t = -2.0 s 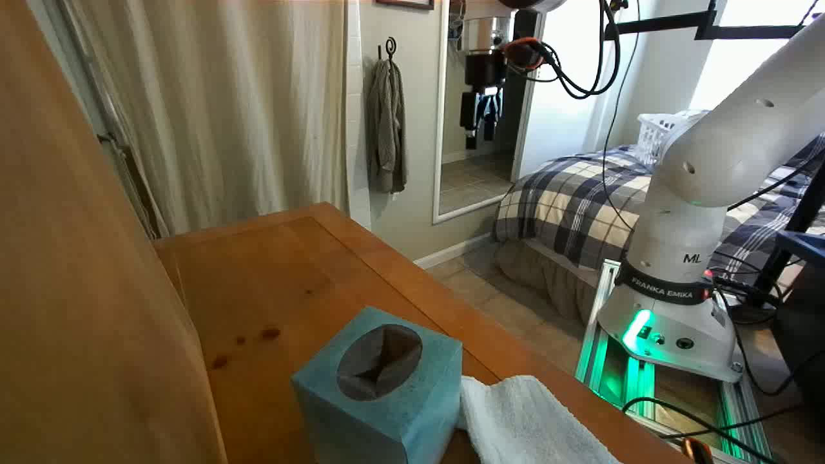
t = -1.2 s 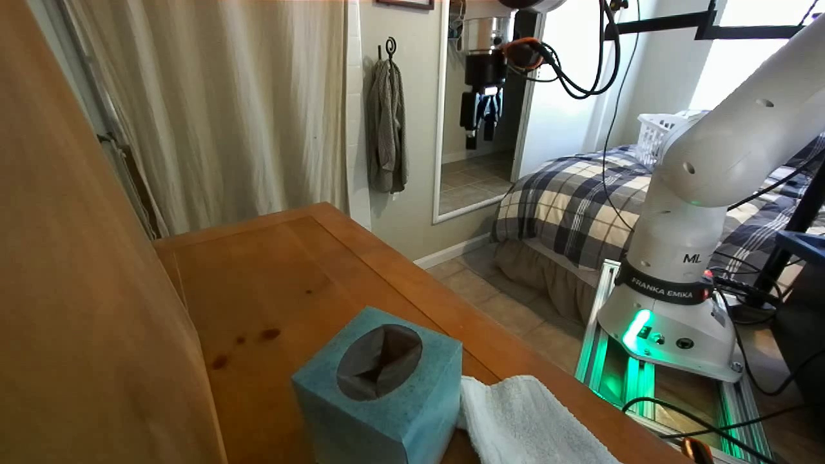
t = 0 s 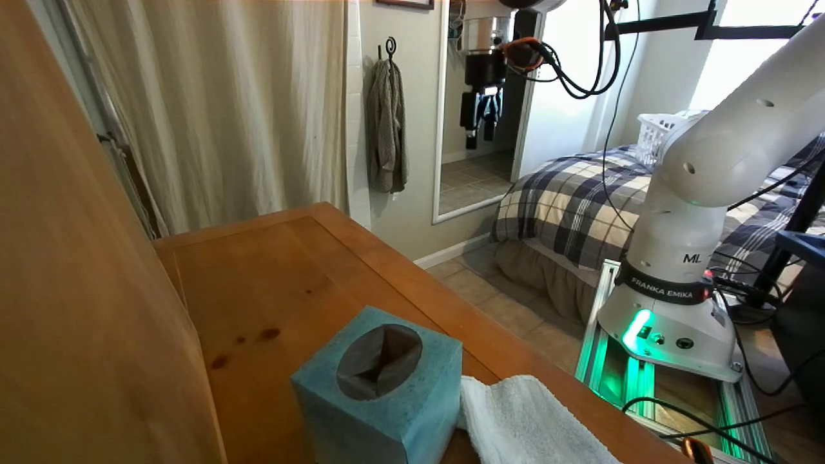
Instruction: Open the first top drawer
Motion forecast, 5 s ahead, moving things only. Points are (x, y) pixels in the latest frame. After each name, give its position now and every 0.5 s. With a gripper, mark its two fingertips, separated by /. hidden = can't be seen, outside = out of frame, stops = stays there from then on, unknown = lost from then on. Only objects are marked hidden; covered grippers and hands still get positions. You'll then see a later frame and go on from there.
gripper: (488, 140)/(472, 148) (496, 149)/(492, 155) (490, 177)/(496, 181) (483, 210)/(489, 217) (484, 214)/(493, 220) (493, 247)/(516, 249) (492, 278)/(522, 275) (491, 280)/(522, 276) (475, 279)/(509, 279) (455, 273)/(483, 284) (453, 298)/(483, 311)

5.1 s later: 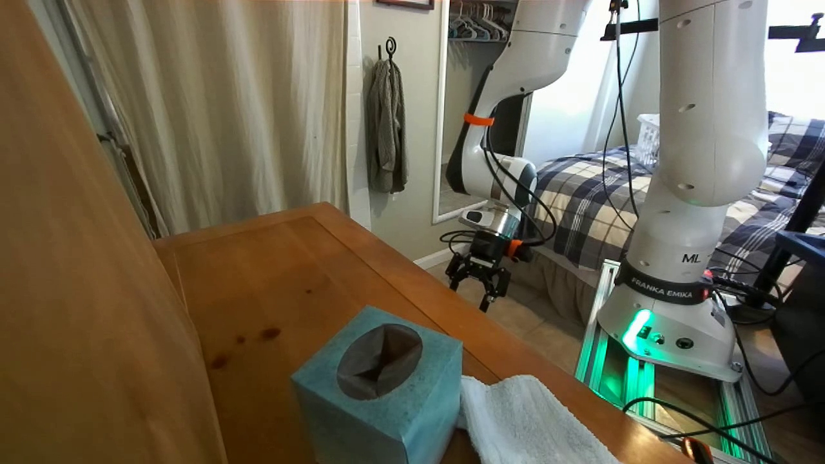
gripper: (453, 298)/(483, 311) (452, 298)/(482, 311) (447, 298)/(476, 312) (425, 289)/(450, 304) (415, 288)/(438, 304) (417, 297)/(440, 312) (417, 297)/(440, 313) (418, 301)/(441, 316) (409, 308)/(432, 322) (397, 303)/(420, 318) (398, 314)/(420, 329)

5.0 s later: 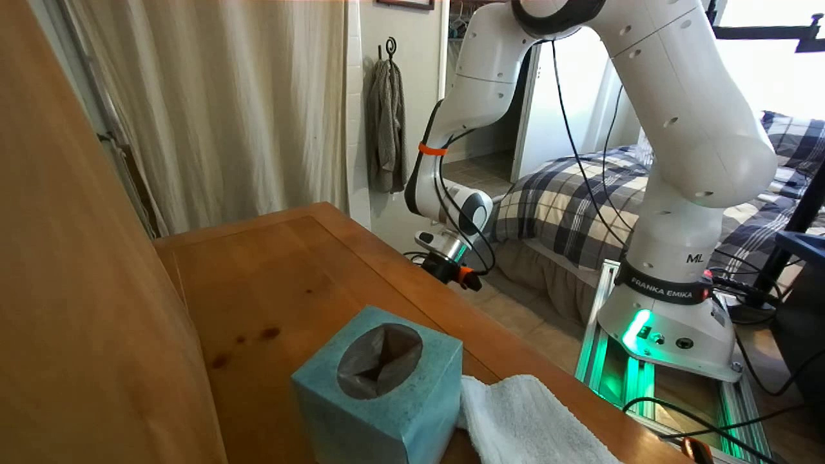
gripper: (398, 314)/(420, 329) (395, 325)/(417, 340) (388, 324)/(409, 339) (390, 330)/(402, 338) (391, 328)/(403, 337) (413, 315)/(424, 324) (431, 305)/(442, 314) (438, 301)/(449, 309) stops

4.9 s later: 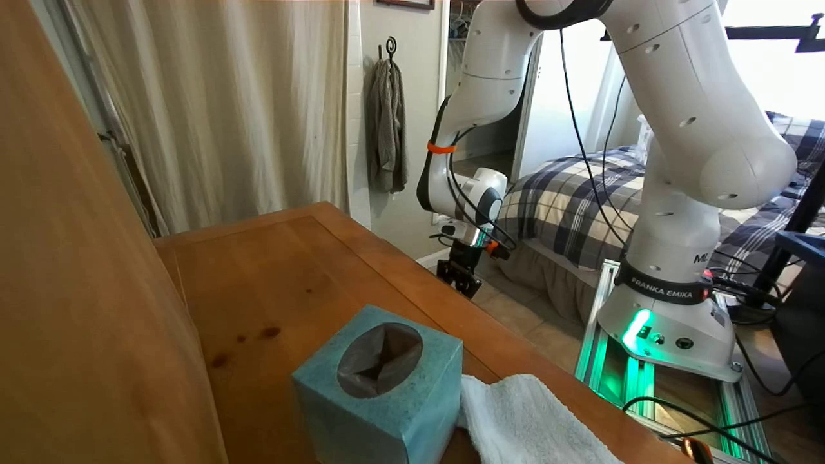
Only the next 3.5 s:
gripper: (443, 301)/(454, 309) (443, 300)/(454, 309) (443, 301)/(454, 308) (440, 284)/(458, 297) (433, 230)/(448, 248) (464, 239)/(479, 258) (459, 247)/(474, 266) (444, 241)/(456, 259)

